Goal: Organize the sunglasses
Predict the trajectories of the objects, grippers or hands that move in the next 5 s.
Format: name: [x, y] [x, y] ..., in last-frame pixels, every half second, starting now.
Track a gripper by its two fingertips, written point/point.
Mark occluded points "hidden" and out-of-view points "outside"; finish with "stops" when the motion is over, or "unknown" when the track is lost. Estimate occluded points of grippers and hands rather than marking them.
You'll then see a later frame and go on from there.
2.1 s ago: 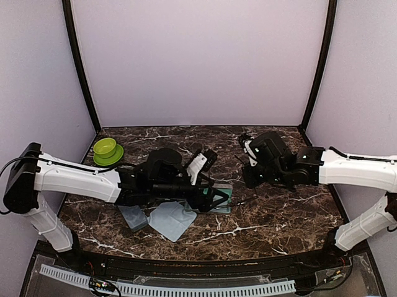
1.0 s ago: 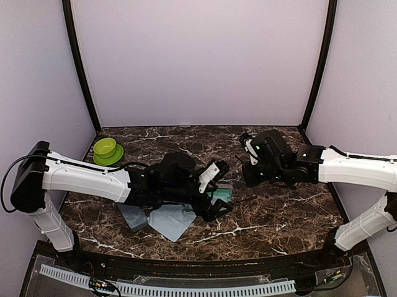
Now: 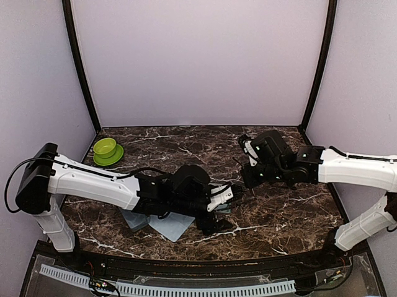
robot's left gripper: [225, 203]/[232, 227] [228, 207]/[232, 231] [226, 197]/[232, 226] [230, 202]/[234, 226] [230, 203]/[233, 224] [231, 204]/[234, 220] [227, 200]/[232, 227] [206, 192]/[215, 210] [208, 210]/[219, 213] [218, 212]/[226, 213] [220, 211]/[227, 211]
robot's right gripper: [242, 172]/[243, 172] [241, 175]/[242, 175] [240, 176]/[240, 176] [239, 176]/[240, 176] [240, 178]/[240, 178] [240, 180]/[240, 180] [241, 182]/[242, 182] [246, 179]/[246, 179] [245, 175]/[246, 175] stops

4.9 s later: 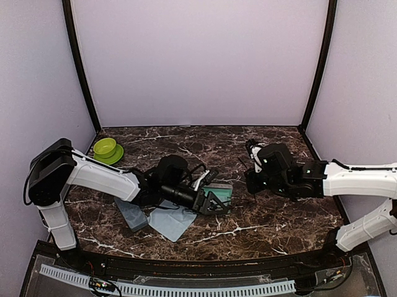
brown sunglasses: [249, 187] [250, 187] [251, 187] [251, 187] [252, 187] [252, 187] [251, 187] [249, 188] [244, 190] [237, 194] [232, 196]
robot's left gripper: [219, 212]/[227, 212] [219, 208]/[226, 209] [216, 202]/[224, 201] [216, 202]/[224, 200] [216, 203]/[224, 201] [217, 204]/[223, 203] [217, 204]/[223, 203] [216, 205]/[222, 203] [215, 205]/[222, 203] [214, 203]/[221, 202] [214, 201]/[220, 200]
robot's right gripper: [245, 174]/[246, 173] [248, 174]/[248, 174] [249, 174]/[250, 174] [250, 174]/[251, 174] [251, 175]/[252, 175] [252, 175]/[252, 175] [250, 175]/[253, 175] [245, 176]/[254, 175] [238, 177]/[247, 176] [225, 186]/[234, 184] [223, 193]/[233, 190]

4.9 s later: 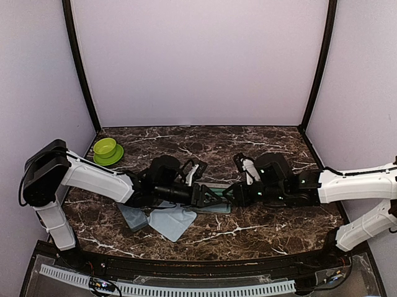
brown sunglasses: [233, 196] [232, 197] [231, 197] [226, 200] [221, 204] [220, 206] [221, 207] [222, 208] [222, 209] stops
robot's left gripper: [214, 202]/[220, 201] [213, 201]/[219, 200] [211, 200]/[217, 199] [204, 200]/[211, 199] [203, 204]/[209, 202] [203, 207]/[208, 204] [204, 207]/[209, 204] [204, 209]/[209, 205] [204, 209]/[210, 205] [203, 209]/[211, 204] [184, 191]/[192, 197]
robot's right gripper: [223, 194]/[233, 190] [222, 194]/[232, 191] [223, 195]/[235, 191] [225, 208]/[240, 195] [216, 216]/[229, 197] [217, 214]/[225, 199] [218, 213]/[224, 202] [220, 214]/[224, 205] [220, 214]/[224, 206] [221, 215]/[224, 208] [224, 220]/[227, 213]

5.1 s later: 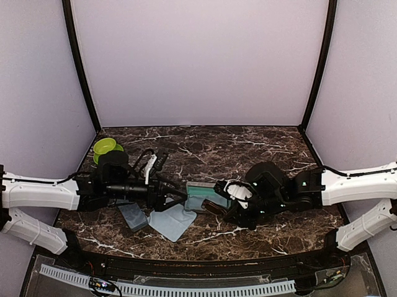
brown sunglasses: [223, 212] [219, 217] [215, 225] [213, 227] [213, 227] [213, 226] [213, 226] [213, 225] [209, 212] [209, 203] [211, 202]
robot's left gripper: [180, 188]/[187, 198] [188, 199]/[187, 233] [198, 211]/[190, 239] [205, 208]/[197, 230] [206, 213]/[199, 230] [206, 215]/[200, 228] [206, 214]/[201, 227] [205, 215]/[200, 228] [198, 202]/[196, 216] [201, 195]/[200, 209] [203, 193]/[202, 206]
robot's right gripper: [224, 220]/[228, 213] [220, 224]/[222, 219] [216, 231]/[218, 226] [213, 233]/[215, 229] [212, 232]/[214, 228] [212, 232]/[214, 228] [211, 234]/[214, 226] [210, 230]/[217, 218] [221, 200]/[232, 190] [228, 200]/[240, 190] [230, 203]/[242, 193]

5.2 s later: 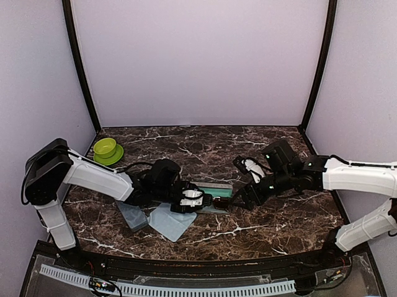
robot's left gripper: [203, 194]/[201, 207] [201, 193]/[199, 206] [200, 196]/[199, 208] [201, 195]/[199, 208] [201, 194]/[199, 209] [201, 194]/[198, 212] [185, 187]/[188, 205] [178, 183]/[188, 193] [180, 199]/[191, 203] [185, 201]/[195, 204] [188, 200]/[197, 203]
robot's right gripper: [231, 202]/[243, 193] [231, 202]/[243, 192] [231, 203]/[243, 193] [231, 203]/[243, 194] [231, 203]/[243, 194] [231, 203]/[244, 194] [230, 197]/[245, 190] [226, 189]/[242, 184] stops

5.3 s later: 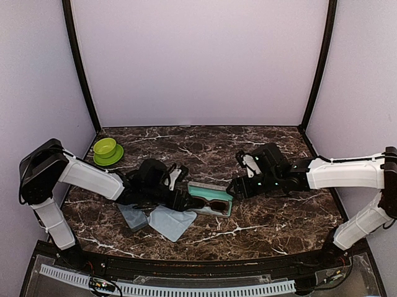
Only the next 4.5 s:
robot's left gripper: [187, 202]/[197, 205] [183, 195]/[194, 199] [181, 193]/[192, 197] [183, 211]/[193, 218] [183, 209]/[193, 216] [186, 208]/[196, 215] [185, 209]/[197, 215] stops
robot's right gripper: [227, 190]/[244, 186] [226, 191]/[242, 186] [218, 186]/[228, 183] [215, 191]/[223, 188] [215, 192]/[222, 189] [214, 194]/[221, 191] [213, 200]/[220, 196] [212, 203]/[219, 198] [212, 205]/[220, 199] [209, 206]/[217, 200]

